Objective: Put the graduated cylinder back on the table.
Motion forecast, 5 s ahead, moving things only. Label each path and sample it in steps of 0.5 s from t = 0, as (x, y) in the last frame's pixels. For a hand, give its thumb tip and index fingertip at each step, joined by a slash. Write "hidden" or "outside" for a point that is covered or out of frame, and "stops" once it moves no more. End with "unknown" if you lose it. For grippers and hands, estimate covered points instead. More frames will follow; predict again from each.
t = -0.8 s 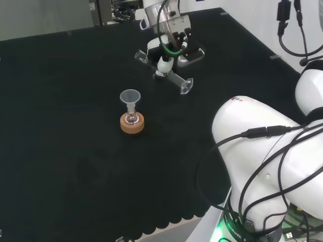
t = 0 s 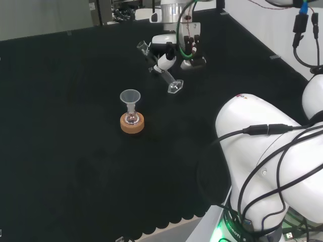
clear glass graduated cylinder: (159, 67) (153, 67) (147, 67) (145, 69) (143, 72) (144, 74) (145, 75) stops
white and black robot hand: (150, 70)/(148, 57) (145, 70)/(143, 57) (139, 69)/(138, 57) (137, 70)/(136, 59) (135, 73)/(135, 62) (136, 75)/(136, 65) (137, 76)/(137, 66) (138, 77)/(138, 67) (139, 78)/(136, 69) (141, 78)/(136, 69) (144, 72)/(139, 61)

